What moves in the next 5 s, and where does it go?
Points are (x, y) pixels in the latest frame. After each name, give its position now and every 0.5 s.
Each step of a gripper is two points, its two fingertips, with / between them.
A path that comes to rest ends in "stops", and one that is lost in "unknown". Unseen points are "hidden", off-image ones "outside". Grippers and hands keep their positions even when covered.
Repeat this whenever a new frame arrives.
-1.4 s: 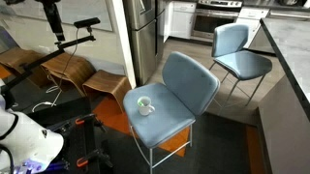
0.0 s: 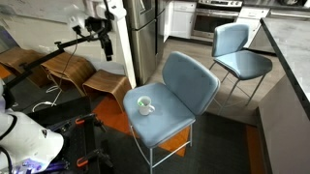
green and white marker: (142, 106) (142, 106) (142, 106) (142, 106) (142, 106) (142, 106) (142, 106) (142, 106) (142, 106) (144, 104) (145, 93)
gripper: (110, 60)/(105, 48) (133, 80)/(128, 69) (136, 88)/(132, 80) (137, 97)/(134, 88) (139, 101)/(138, 94) (142, 103)/(142, 97) (144, 105)/(145, 99) (142, 106)/(142, 101) (142, 105)/(143, 102) (143, 101)/(143, 99) (143, 89)/(143, 87)

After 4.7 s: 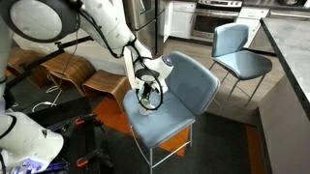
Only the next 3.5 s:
green and white marker: (145, 103) (147, 92) (157, 98) (162, 110) (166, 111) (167, 110) (166, 108) (165, 108)
gripper: (143, 98)/(144, 96) (143, 86)/(144, 84) (154, 95)/(155, 93) (159, 106)/(160, 105) (162, 106)/(163, 105) (171, 104)/(172, 102) (178, 98)/(179, 91) (179, 79)/(178, 71)

